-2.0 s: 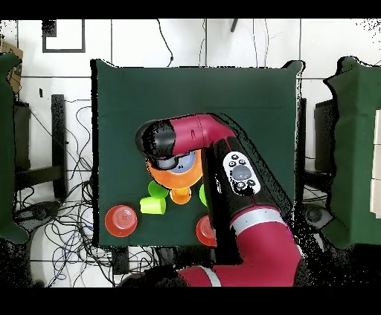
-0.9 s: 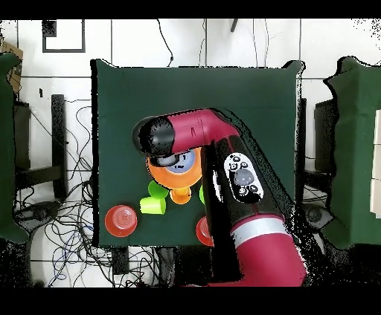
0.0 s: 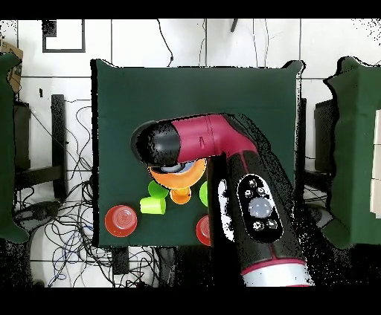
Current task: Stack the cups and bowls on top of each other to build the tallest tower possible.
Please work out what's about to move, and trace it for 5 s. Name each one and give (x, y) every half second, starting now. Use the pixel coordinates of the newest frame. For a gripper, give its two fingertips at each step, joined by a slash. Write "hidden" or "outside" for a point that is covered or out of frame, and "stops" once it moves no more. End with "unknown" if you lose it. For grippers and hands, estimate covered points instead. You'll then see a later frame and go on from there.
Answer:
gripper: (169, 151)/(182, 149) (179, 144)/(193, 143) (217, 141)/(231, 142) (232, 158)/(246, 159) (227, 175)/(240, 174) (230, 183)/(242, 181) (249, 188)/(261, 184) (248, 191)/(258, 186) (246, 192)/(257, 187) (247, 191)/(258, 186) (254, 181)/(265, 175)

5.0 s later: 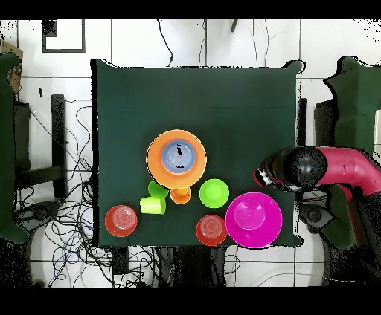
gripper: (257, 176)/(268, 171) (268, 176)/(278, 169) (267, 183)/(277, 176) (260, 189)/(269, 182) (256, 193)/(264, 186) (259, 195)/(267, 188) (262, 193)/(266, 191) (264, 192)/(264, 192) (266, 194)/(266, 194) (266, 193)/(266, 193) (261, 195)/(270, 188)

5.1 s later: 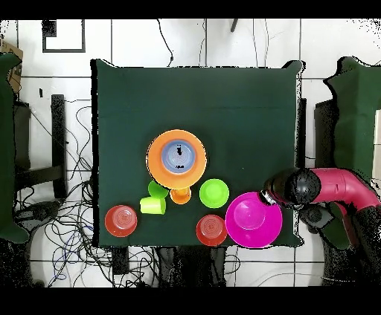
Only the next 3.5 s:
gripper: (261, 195)/(270, 188) (263, 196)/(271, 189) (269, 201)/(277, 194) (260, 205)/(268, 198) stops

